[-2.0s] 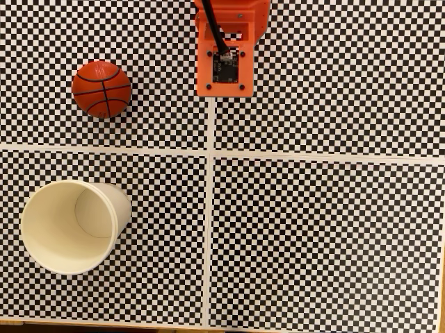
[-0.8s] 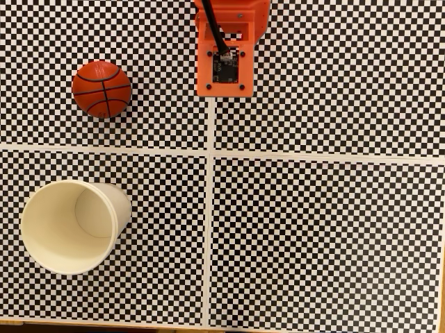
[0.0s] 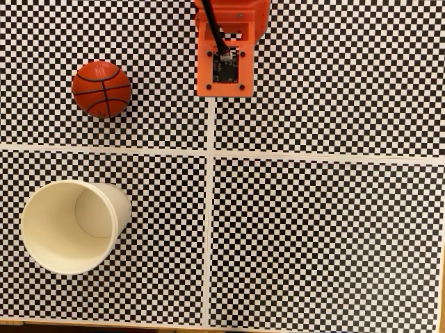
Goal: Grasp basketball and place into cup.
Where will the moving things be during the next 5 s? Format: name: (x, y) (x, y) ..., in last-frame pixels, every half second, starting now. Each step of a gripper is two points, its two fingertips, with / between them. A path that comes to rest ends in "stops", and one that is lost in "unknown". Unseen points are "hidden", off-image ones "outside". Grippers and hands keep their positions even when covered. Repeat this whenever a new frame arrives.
orange robot gripper: (217, 33)/(229, 33) (217, 33)/(229, 33) (219, 33)/(231, 33) (220, 33)/(233, 33) (219, 33)/(232, 33) (214, 31)/(226, 32) (196, 45)/(211, 48) (156, 65)/(174, 70) (124, 69)/(143, 77) (111, 75)/(130, 84) (105, 84)/(124, 94)

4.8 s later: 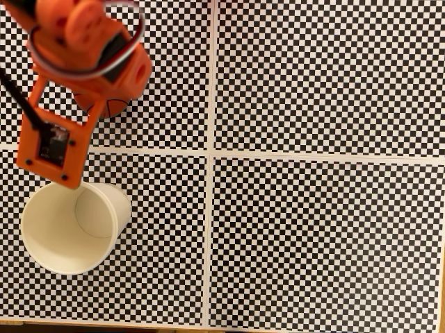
orange robot gripper: (108, 85)/(127, 94) (101, 83)/(121, 94) (98, 84)/(118, 96) (96, 85)/(116, 97) (97, 85)/(117, 97) (97, 90)/(117, 104) (99, 90)/(121, 107) (97, 93)/(122, 112) (90, 90)/(116, 111) (88, 82)/(116, 106) (96, 75)/(130, 103)

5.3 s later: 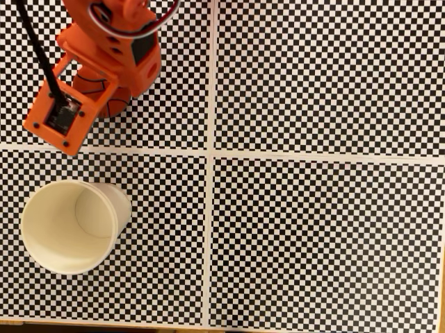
small orange basketball: (102, 89) (102, 89) (102, 89) (104, 90) (107, 94) (111, 103) (108, 124) (98, 146) (92, 137) (71, 165) (42, 215)
orange robot gripper: (96, 67)/(134, 97) (91, 70)/(133, 106) (84, 72)/(127, 110) (83, 74)/(123, 111) (88, 84)/(117, 114) (92, 96)/(117, 119) (87, 119)/(113, 142) (77, 140)/(105, 162) (70, 131)/(100, 153) (46, 160)/(76, 184) (13, 212)/(45, 236)

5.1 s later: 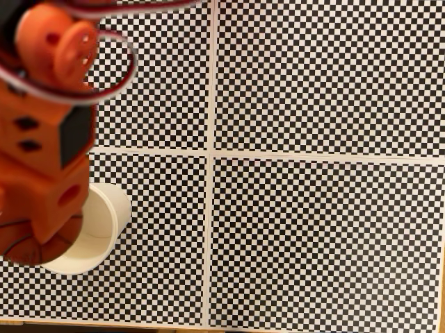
small orange basketball: (38, 222) (34, 229) (34, 233) (63, 226) (85, 220) stops
orange robot gripper: (9, 219)/(40, 243) (6, 226)/(38, 251) (7, 230)/(39, 256) (17, 234)/(54, 264) (23, 237)/(61, 270) (25, 227)/(56, 249) (31, 190)/(56, 202) (57, 160)/(82, 171) (131, 160)/(154, 165) (195, 145)/(216, 146) (208, 133)/(226, 135)

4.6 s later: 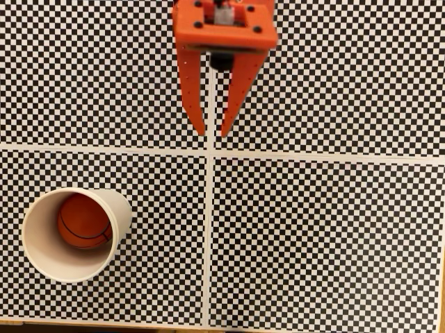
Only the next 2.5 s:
orange robot gripper: (203, 135)/(223, 137) (209, 133)/(227, 134) (209, 91)/(225, 92) (210, 53)/(223, 54) (212, 33)/(225, 34) (214, 33)/(227, 33)

